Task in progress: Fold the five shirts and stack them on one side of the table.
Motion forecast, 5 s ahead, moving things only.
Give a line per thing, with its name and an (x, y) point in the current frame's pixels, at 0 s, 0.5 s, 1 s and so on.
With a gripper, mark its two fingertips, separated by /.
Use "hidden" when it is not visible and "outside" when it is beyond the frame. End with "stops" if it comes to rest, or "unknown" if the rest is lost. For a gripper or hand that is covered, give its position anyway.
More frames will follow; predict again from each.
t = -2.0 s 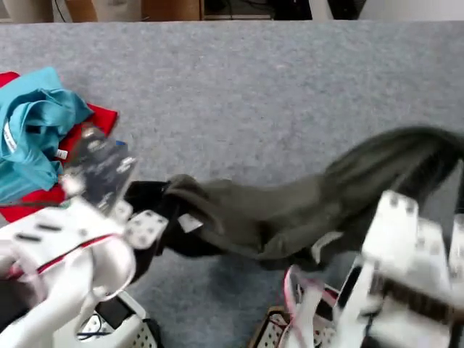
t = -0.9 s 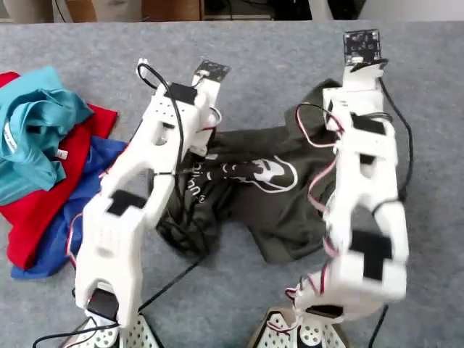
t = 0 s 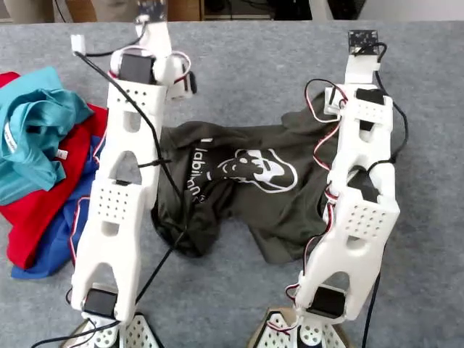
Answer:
left gripper: (187, 115)/(167, 112) (194, 146)/(186, 145) (190, 123)/(180, 120) (187, 104)/(164, 107) (188, 118)/(162, 123) (189, 127)/(161, 133) (179, 125)/(154, 132) (181, 126)/(164, 132) (185, 128)/(175, 132) (188, 128)/(180, 132) (190, 129)/(185, 131)

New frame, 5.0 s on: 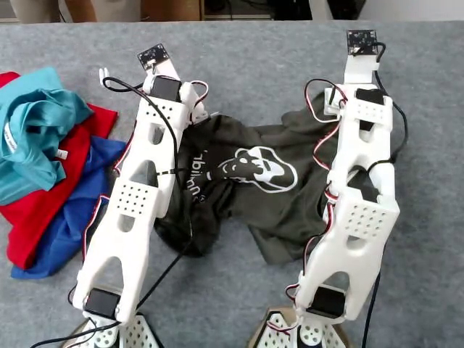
dark olive T-shirt: (264, 176) (262, 169) (256, 136) (277, 133) (256, 207) (268, 200) (278, 156) (271, 144) (267, 148) (268, 157) (271, 177)
left gripper: (190, 129)/(185, 131) (176, 115)/(171, 118) (130, 72)/(123, 75) (94, 77)/(88, 76) (46, 122)/(37, 125) (105, 119)/(97, 120) (167, 78)/(159, 77) (173, 60)/(166, 61) (164, 39)/(156, 42) (163, 67)/(156, 69) (178, 118)/(172, 118)
right gripper: (344, 110)/(350, 111) (351, 95)/(358, 96) (392, 24)/(401, 26) (452, 26)/(462, 28) (456, 117)/(463, 121) (438, 91)/(448, 93) (382, 21)/(391, 21) (365, 23)/(372, 23) (359, 46)/(366, 48) (360, 60)/(368, 62) (360, 101)/(366, 103)

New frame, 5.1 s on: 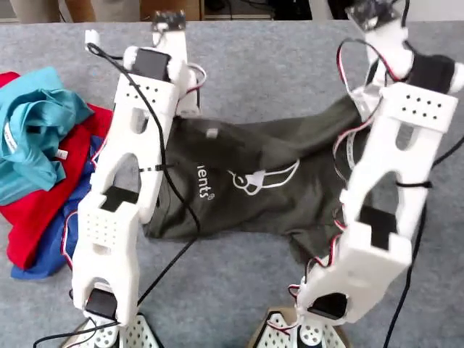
dark olive T-shirt: (272, 181) (272, 187) (272, 191) stops
left gripper: (181, 129)/(175, 128) (172, 170)/(166, 169) (163, 201)/(157, 200) (160, 206)/(151, 204) (159, 196)/(145, 194) (158, 186)/(139, 184) (161, 185)/(145, 183) (164, 184)/(151, 181) (164, 184)/(151, 181) (170, 184)/(157, 181) (170, 185)/(159, 183)
right gripper: (360, 110)/(365, 112) (357, 180)/(363, 179) (356, 224)/(362, 221) (356, 232)/(364, 228) (352, 231)/(365, 224) (348, 229)/(365, 220) (328, 235)/(347, 225) (307, 241)/(328, 231) (316, 233)/(338, 219) (307, 236)/(329, 226) (323, 239)/(342, 226)

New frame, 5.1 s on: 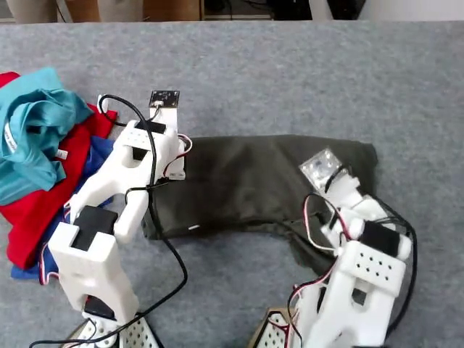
left gripper: (170, 186)/(160, 183) (170, 186)/(160, 183) (170, 186)/(160, 183) (170, 186)/(160, 183) (170, 186)/(160, 183) (163, 179)/(153, 177) (156, 172)/(146, 171) (159, 159)/(147, 158) (149, 162)/(137, 162) (144, 153)/(130, 153) (151, 192)/(138, 191)
right gripper: (326, 239)/(345, 226) (324, 242)/(343, 229) (321, 244)/(341, 232) (318, 246)/(338, 233) (313, 244)/(334, 226) (337, 212)/(354, 201) (362, 180)/(375, 175) (373, 155)/(388, 153) (360, 160)/(376, 160) (369, 150)/(385, 148) (367, 176)/(383, 174)

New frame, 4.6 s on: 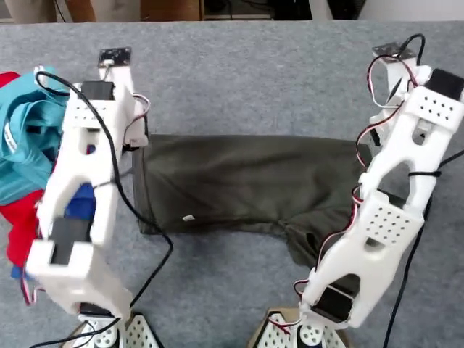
left gripper: (144, 151)/(129, 151) (153, 203)/(140, 201) (145, 197)/(132, 195) (164, 222)/(151, 218) (164, 222)/(151, 217) (162, 216)/(149, 211) (162, 223)/(149, 218) stops
right gripper: (373, 146)/(389, 145) (365, 184)/(381, 181) (366, 193)/(382, 190) (370, 196)/(387, 192) (368, 205)/(384, 200) (356, 227)/(372, 219) (325, 257)/(344, 244) (318, 264)/(336, 251) (312, 264)/(332, 252) stops

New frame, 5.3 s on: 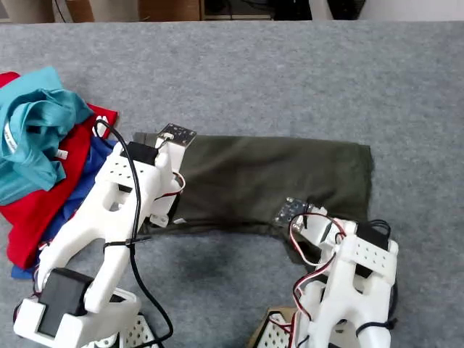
dark olive T-shirt: (262, 194) (262, 194) (262, 194) (262, 194) (262, 194) (262, 194) (262, 194) (258, 188) (252, 181) stops
left gripper: (162, 226)/(149, 221) (162, 226)/(149, 221) (162, 226)/(149, 221) (149, 223)/(136, 218) stops
right gripper: (313, 265)/(332, 254) (296, 241)/(331, 239) (291, 252)/(326, 246) (289, 254)/(326, 253) (289, 254)/(325, 255) (289, 257)/(318, 259) (289, 261)/(307, 263) (296, 232)/(309, 232) (304, 193)/(315, 191) (297, 186)/(319, 180) (297, 187)/(325, 181)

